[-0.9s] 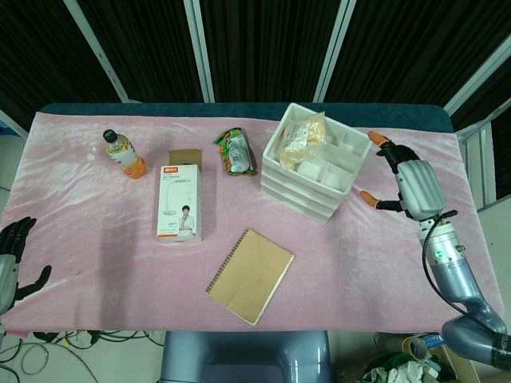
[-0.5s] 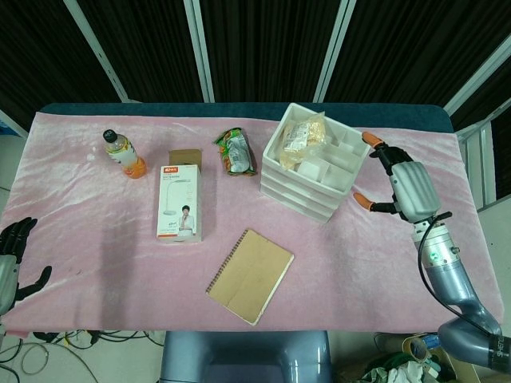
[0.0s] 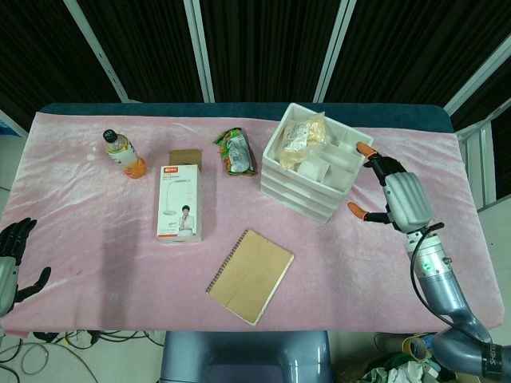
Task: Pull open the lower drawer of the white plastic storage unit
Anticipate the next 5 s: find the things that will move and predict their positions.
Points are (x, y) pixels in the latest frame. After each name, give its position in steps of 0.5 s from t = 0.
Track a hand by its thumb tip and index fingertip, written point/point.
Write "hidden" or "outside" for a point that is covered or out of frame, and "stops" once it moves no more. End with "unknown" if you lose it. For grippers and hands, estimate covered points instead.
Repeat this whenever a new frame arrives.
translucent plastic drawer: (311, 172) (311, 172) (311, 172) (311, 172) (311, 172) (311, 172) (311, 172) (310, 173) (305, 178) (299, 186) (292, 196)
right robot hand: (349, 204)/(358, 144) (343, 212)/(353, 152) (314, 247)/(318, 194) (289, 251)/(290, 206) (283, 236)/(289, 193) (280, 225)/(288, 185) (278, 219)/(287, 183) (276, 219)/(285, 183) (272, 226)/(279, 189) (266, 237)/(271, 197) (260, 248)/(264, 208)

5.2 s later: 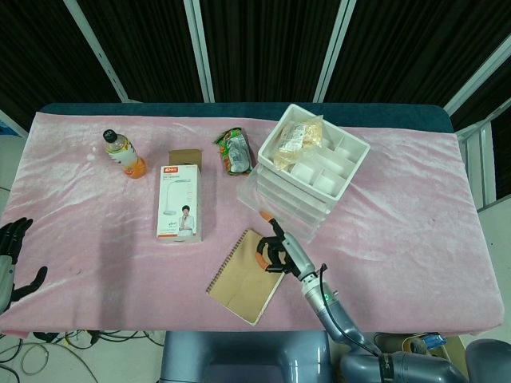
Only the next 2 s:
right robot hand: (257, 253)/(261, 212) (258, 265)/(260, 224) (264, 278)/(264, 239) (303, 282)/(301, 246) (387, 283)/(394, 240)

